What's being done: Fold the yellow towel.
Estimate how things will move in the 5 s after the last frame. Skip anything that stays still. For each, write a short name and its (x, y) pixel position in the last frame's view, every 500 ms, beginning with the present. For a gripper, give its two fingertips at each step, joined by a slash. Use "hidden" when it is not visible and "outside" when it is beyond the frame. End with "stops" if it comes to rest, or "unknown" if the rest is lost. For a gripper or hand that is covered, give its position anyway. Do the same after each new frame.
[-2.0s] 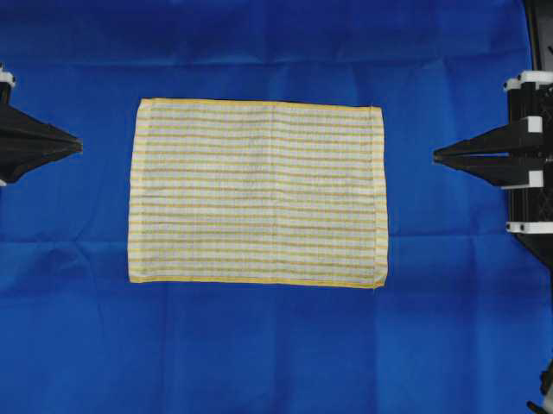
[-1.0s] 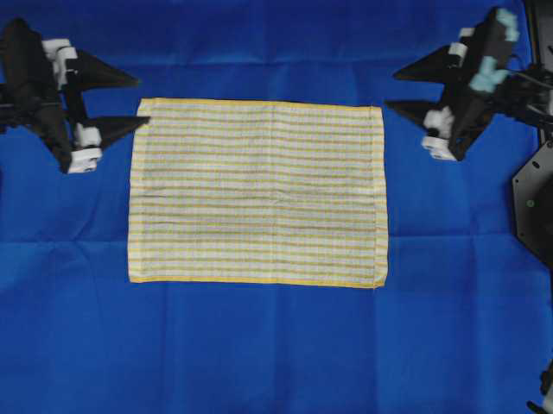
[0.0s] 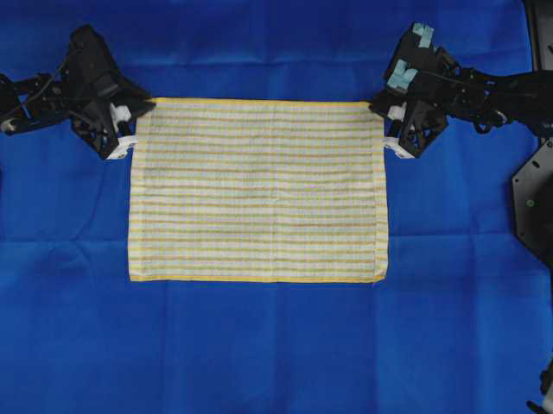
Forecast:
yellow checked towel: (258, 191) (259, 187) (259, 184) (259, 188) (258, 213) (257, 229) (257, 230) (257, 230) (257, 230) (257, 228) (257, 223)
robot's left gripper: (150, 96)/(155, 106) (151, 99)/(153, 103) (146, 84)/(148, 88) (149, 107)/(150, 111) (142, 183)/(142, 188) (134, 241)/(133, 246) (135, 244)/(134, 249) (141, 240)/(139, 258) (149, 195)/(148, 243) (158, 165)/(162, 210) (154, 172)/(159, 203)
robot's right gripper: (373, 108)/(379, 98) (373, 106)/(377, 99) (377, 91)/(381, 84) (381, 102)/(385, 96) (383, 172)/(385, 164) (385, 230)/(386, 222) (383, 240)/(384, 232) (376, 265)/(378, 241) (374, 256)/(379, 211) (372, 210)/(386, 169) (369, 209)/(382, 172)

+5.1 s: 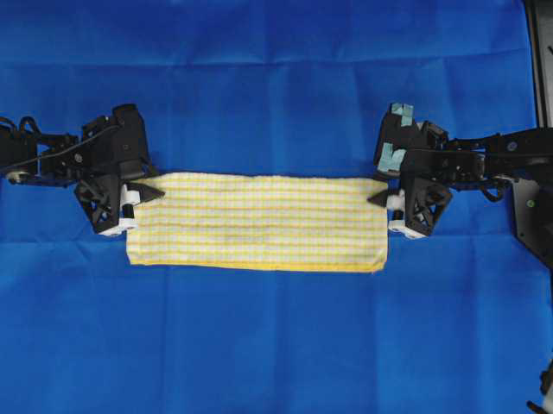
yellow checked towel: (257, 223) (256, 219) (262, 181) (267, 162) (280, 150) (316, 151) (340, 159) (326, 166) (310, 173) (295, 179) (286, 177)
robot's left gripper: (156, 177)/(159, 195) (154, 185)/(154, 190) (151, 171)/(152, 176) (162, 179)/(162, 185) (222, 236)/(221, 242) (316, 267)/(316, 273) (365, 276)/(365, 282) (377, 278)/(377, 284) (326, 270)/(326, 276) (282, 272)/(281, 278) (281, 259)/(279, 293)
robot's right gripper: (370, 203)/(380, 177) (373, 190)/(376, 183) (388, 171)/(390, 163) (373, 138)/(376, 129) (351, 49)/(356, 42) (331, 23)/(337, 16) (337, 25)/(342, 18) (358, 29)/(364, 22) (320, 40)/(326, 34) (278, 47)/(283, 41) (275, 52)/(284, 40)

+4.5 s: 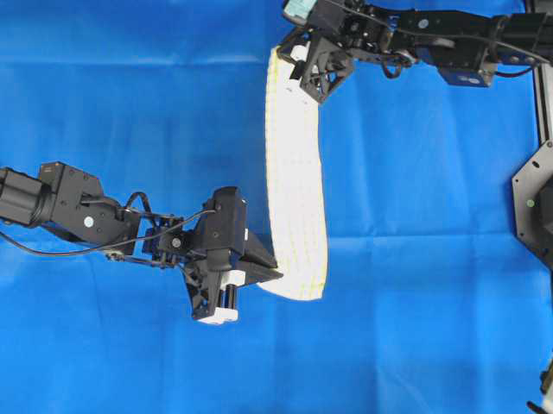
yellow checked towel: (296, 179) (286, 177) (278, 176) (276, 179) (276, 179) (276, 179) (276, 179) (275, 172) (273, 163) (273, 155) (273, 153)
robot's left gripper: (282, 272)/(282, 278) (281, 260)/(279, 293) (258, 242)/(256, 288) (221, 162)/(226, 210) (219, 133)/(228, 185) (218, 72)/(237, 119) (219, 36)/(244, 75) (232, 36)/(255, 69) (240, 41)/(243, 45) (240, 29)/(243, 34) (243, 27)/(246, 32)
robot's right gripper: (278, 47)/(283, 41) (275, 52)/(284, 40) (268, 58)/(293, 21) (315, 59)/(339, 19) (334, 116)/(350, 69) (326, 79)/(349, 38) (308, 61)/(335, 29) (305, 66)/(332, 38) (313, 56)/(317, 51) (315, 42)/(319, 37) (320, 34)/(325, 29)

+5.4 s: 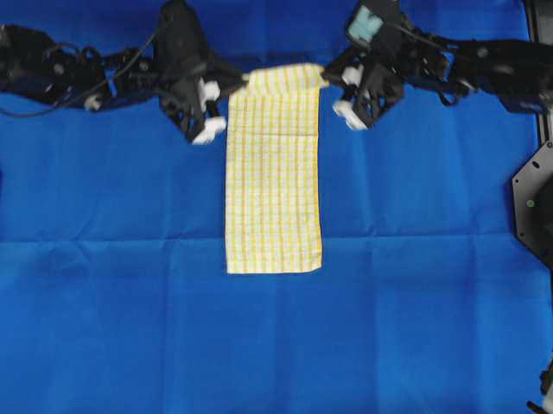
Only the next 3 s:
yellow checked towel: (273, 170) (273, 196) (273, 206) (273, 211) (273, 211) (273, 212) (275, 216)
robot's left gripper: (248, 76)/(250, 81) (240, 167)/(241, 172) (239, 221)/(239, 227) (238, 239)/(237, 245) (238, 245)/(238, 251) (234, 226)/(231, 272) (208, 214)/(202, 255)
robot's right gripper: (325, 72)/(329, 67) (329, 152)/(332, 145) (328, 196)/(329, 188) (326, 225)/(328, 217) (324, 231)/(326, 223) (322, 256)/(329, 206) (348, 246)/(348, 192)

